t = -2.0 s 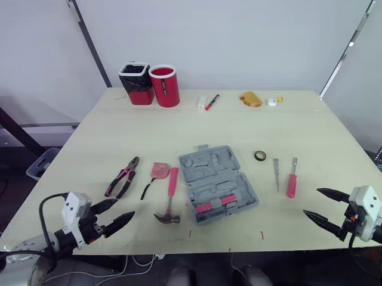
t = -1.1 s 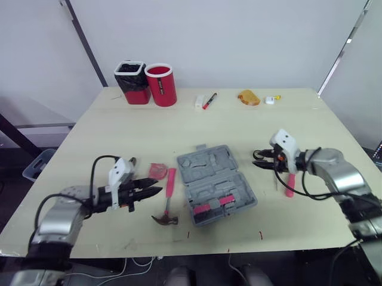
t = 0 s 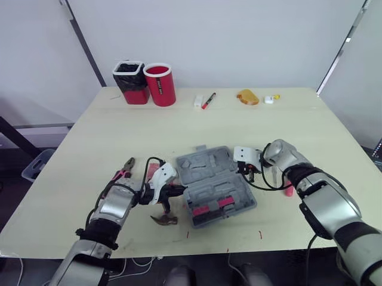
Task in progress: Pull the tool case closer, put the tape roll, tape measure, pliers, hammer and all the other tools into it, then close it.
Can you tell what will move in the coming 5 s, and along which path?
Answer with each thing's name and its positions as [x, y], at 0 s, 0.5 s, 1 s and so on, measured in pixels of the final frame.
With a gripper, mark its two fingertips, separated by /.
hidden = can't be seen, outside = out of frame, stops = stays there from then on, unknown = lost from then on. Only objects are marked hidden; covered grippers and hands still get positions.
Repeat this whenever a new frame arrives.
grey tool case: [216, 187] [221, 189] [227, 197] [226, 203] [224, 201] [222, 207] [224, 213] [226, 219] [227, 222] [224, 223] [223, 224]
left gripper: [186, 187]/[187, 189] [191, 186]/[192, 188] [196, 190]/[197, 192] [194, 199]/[195, 201] [193, 196]/[194, 198] [192, 199]/[193, 201] [193, 205]/[194, 207] [194, 211]/[195, 213] [195, 213]/[195, 215] [193, 213]/[194, 215] [192, 215]/[192, 217]
right gripper: [237, 170]/[236, 173] [245, 178]/[244, 179] [255, 190]/[255, 192] [257, 200]/[257, 202] [249, 190]/[249, 192] [248, 198]/[248, 200] [251, 204]/[251, 206] [253, 209]/[253, 211] [253, 212]/[253, 213] [252, 213]/[252, 215] [251, 214]/[251, 216]

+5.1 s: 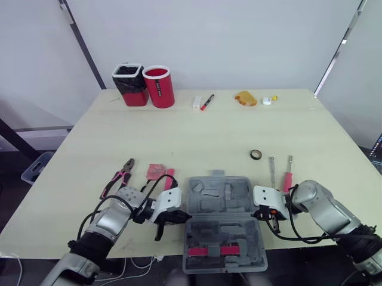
left gripper: [192, 216]/[192, 217] [190, 218]/[191, 220] [178, 214]/[180, 217] [131, 198]/[140, 209] [107, 205]/[122, 218] [142, 171]/[154, 190] [160, 162]/[169, 185] [166, 160]/[177, 182] [168, 158]/[179, 180] stops
right gripper: [251, 214]/[251, 216] [250, 214]/[250, 216] [267, 204]/[267, 206] [309, 195]/[300, 208] [334, 195]/[318, 213] [289, 148]/[276, 167] [260, 144]/[256, 161] [252, 148]/[252, 161] [250, 149]/[252, 159] [250, 150]/[251, 157] [251, 153]/[252, 158]

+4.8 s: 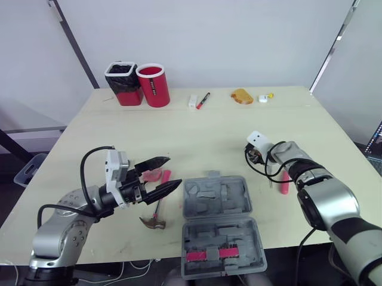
black tape roll: [253, 154] [256, 157] [259, 163] [256, 172] [223, 179] [195, 185] [191, 189] stops
left gripper: [170, 159]/[182, 180] [169, 159]/[181, 181] [171, 162]/[182, 185] [172, 170]/[180, 195] [152, 181]/[161, 206] [137, 189]/[145, 214] [134, 191]/[144, 215] [134, 189]/[144, 213] [141, 187]/[150, 209] [146, 184]/[156, 206] [148, 182]/[158, 204]
right gripper: [250, 151]/[251, 157] [253, 155]/[254, 160] [257, 161]/[258, 166] [256, 169]/[256, 175] [222, 176]/[223, 182] [194, 182]/[195, 188] [190, 187]/[191, 193] [186, 185]/[195, 201] [173, 169]/[172, 190] [181, 180]/[180, 189] [187, 184]/[186, 191]

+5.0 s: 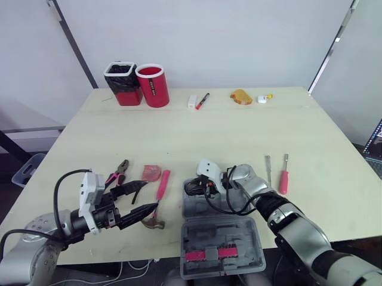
pink tape measure: [152, 173] [152, 173] [152, 173] [155, 172] [157, 171] [158, 171] [158, 171] [158, 171] [158, 171] [159, 170] [137, 200]
left gripper: [148, 182]/[158, 204] [146, 185]/[157, 204] [124, 192]/[140, 205] [118, 198]/[133, 212] [112, 203]/[126, 219] [129, 186]/[142, 203] [152, 163]/[165, 183] [145, 173]/[160, 186] [138, 182]/[155, 188] [147, 183]/[150, 185] [124, 216]/[126, 218]
right gripper: [187, 184]/[186, 191] [188, 170]/[186, 179] [251, 180]/[240, 201] [274, 187]/[261, 206] [296, 194]/[281, 211] [285, 184]/[271, 202] [266, 169]/[252, 190] [255, 170]/[244, 196] [244, 170]/[236, 201] [248, 173]/[238, 203] [244, 184]/[238, 219]

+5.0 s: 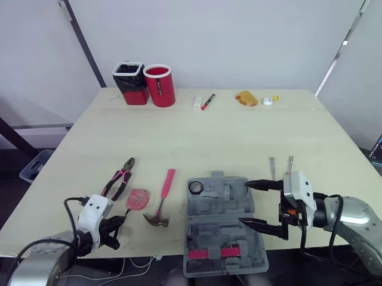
pink tape measure: [137, 200] [128, 212] [127, 216] [128, 215] [128, 215] [127, 217] [131, 211] [141, 194] [182, 180] [211, 173] [216, 173]
left gripper: [124, 216]/[126, 218] [112, 230]/[115, 232] [108, 211]/[115, 227] [112, 189]/[112, 216] [128, 200]/[120, 228] [131, 204]/[122, 230] [135, 199]/[127, 225] [142, 181]/[140, 209] [182, 168]/[183, 194] [212, 162]/[211, 187] [217, 162]/[215, 186]
right gripper: [244, 184]/[238, 219] [241, 190]/[238, 227] [241, 190]/[238, 227] [241, 188]/[238, 226] [240, 191]/[238, 230] [238, 188]/[235, 228] [239, 187]/[235, 227] [243, 186]/[238, 225] [248, 184]/[240, 213] [228, 179]/[221, 186] [213, 176]/[210, 173]

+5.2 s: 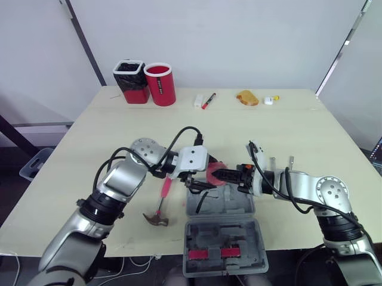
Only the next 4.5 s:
pink tape measure: [217, 173] [262, 192] [280, 208] [275, 211] [276, 210] [276, 210] [276, 210] [269, 205] [241, 185] [239, 184]
left gripper: [218, 162]/[217, 187] [194, 170]/[196, 199] [171, 184]/[171, 216] [167, 190]/[166, 224] [168, 192]/[167, 227] [169, 193]/[168, 228] [167, 195]/[165, 230] [167, 190]/[167, 225] [162, 182]/[167, 211] [161, 179]/[167, 208]
right gripper: [214, 176]/[211, 173] [259, 194]/[256, 191] [278, 211]/[275, 208] [274, 207]/[272, 213] [275, 195]/[276, 215] [272, 191]/[277, 218] [270, 200]/[277, 225] [264, 195]/[268, 217] [239, 174]/[242, 196] [237, 174]/[240, 194]

